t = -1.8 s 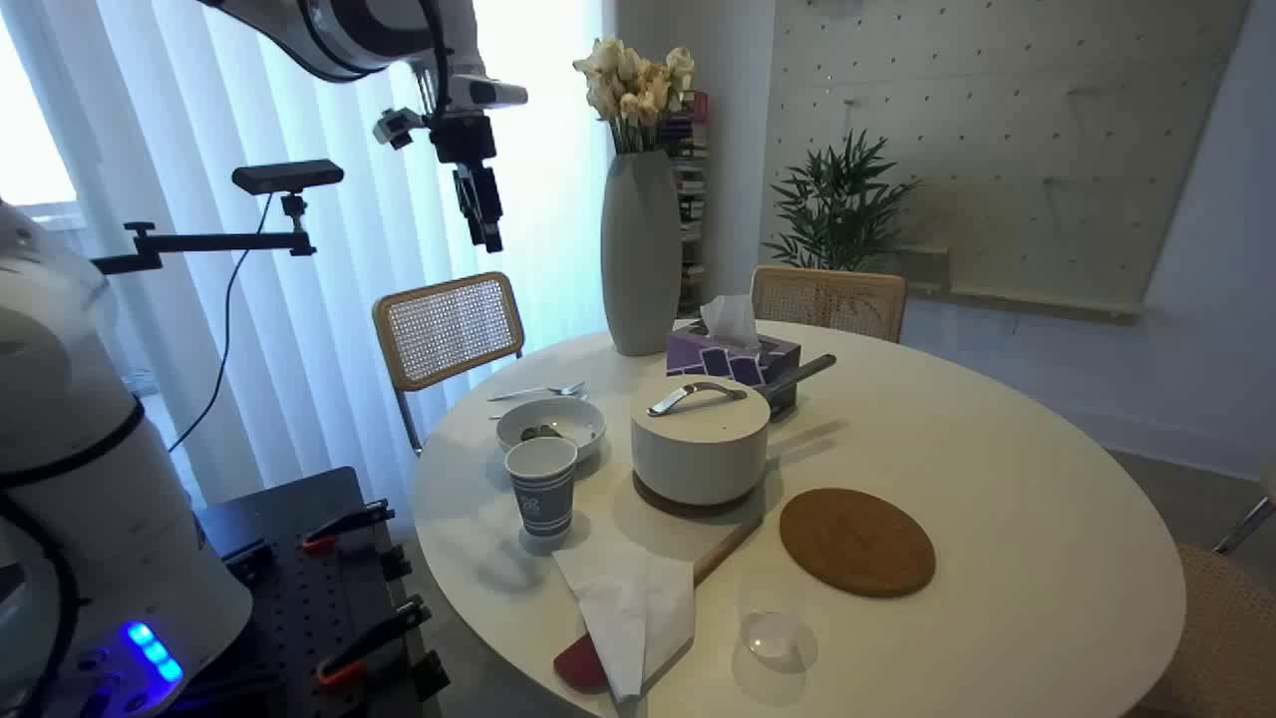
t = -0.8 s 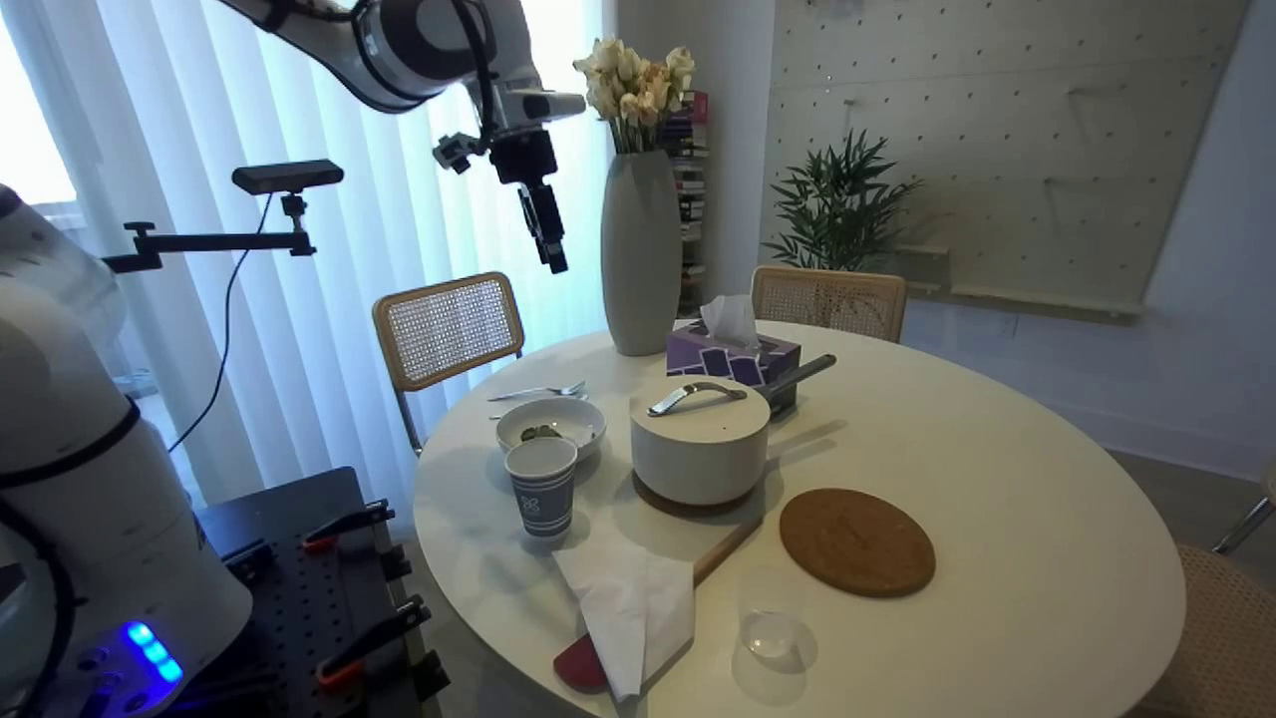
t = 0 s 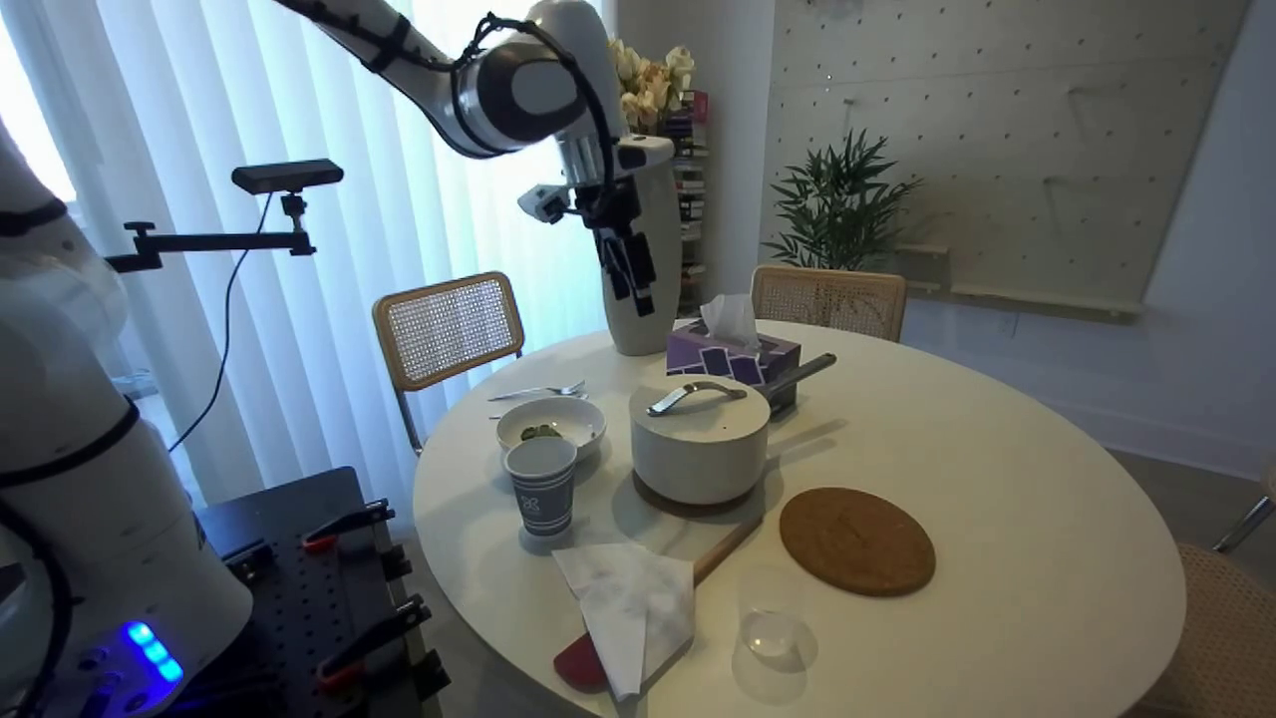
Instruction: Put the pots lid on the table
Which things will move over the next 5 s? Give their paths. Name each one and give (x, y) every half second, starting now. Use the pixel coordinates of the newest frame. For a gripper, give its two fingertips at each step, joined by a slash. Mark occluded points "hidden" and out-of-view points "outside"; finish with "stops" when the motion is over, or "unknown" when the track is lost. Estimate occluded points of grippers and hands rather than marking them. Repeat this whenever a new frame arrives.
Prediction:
white pot lid: (700, 409) (700, 409) (700, 409) (700, 409) (700, 409) (700, 409) (700, 409) (700, 409) (701, 407) (717, 399) (743, 401)
gripper: (645, 312)/(623, 297) (674, 331)/(646, 316) (696, 352)/(662, 337) (698, 381)/(663, 362) (706, 402)/(672, 381) (714, 410)/(679, 388) (715, 410)/(687, 391) (709, 396)/(700, 390) (709, 396)/(700, 390) (724, 385)/(715, 379) (750, 383)/(740, 378)

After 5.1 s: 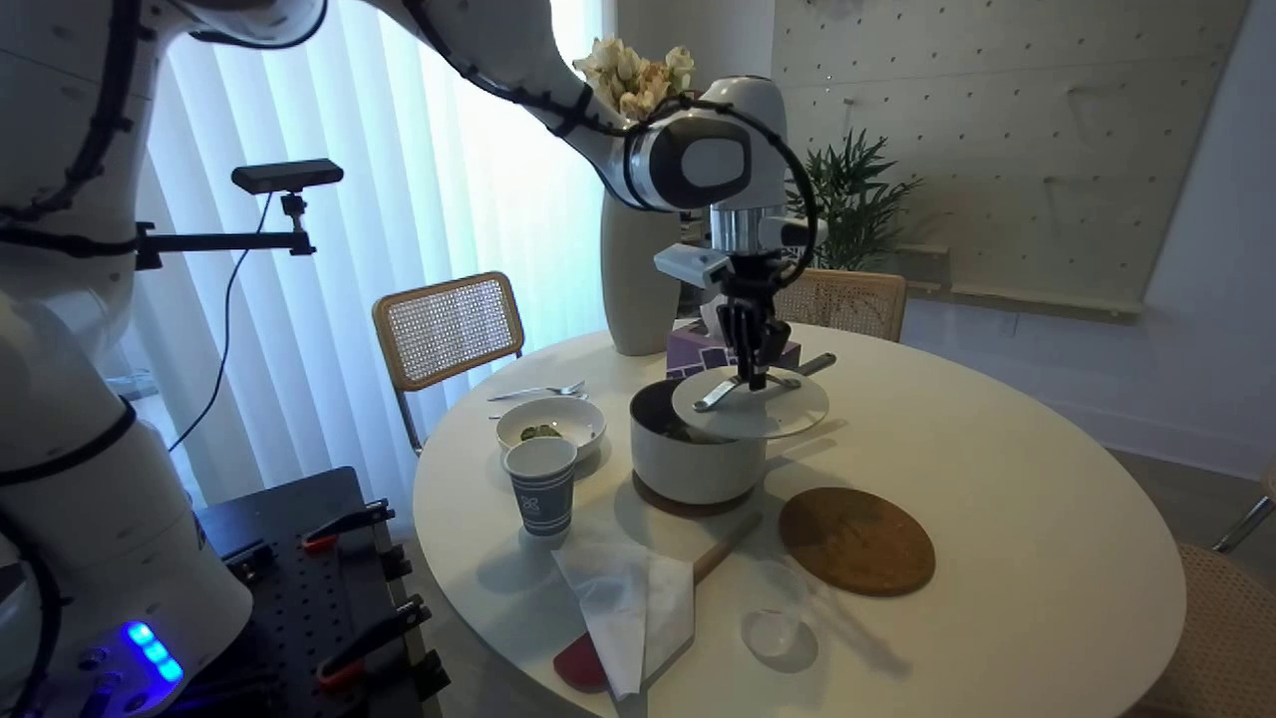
white pot lid: (750, 403) (791, 428) (830, 452) (851, 474) (855, 492) (860, 509) (859, 524) (854, 529) stops
gripper: (758, 388)/(748, 382) (795, 412)/(785, 405) (842, 435)/(831, 426) (860, 458)/(849, 449) (862, 478)/(851, 468) (869, 495)/(858, 485) (869, 511)/(858, 501) (859, 518)/(849, 507) (885, 501)/(854, 471) (906, 432)/(863, 405) (886, 362)/(846, 348)

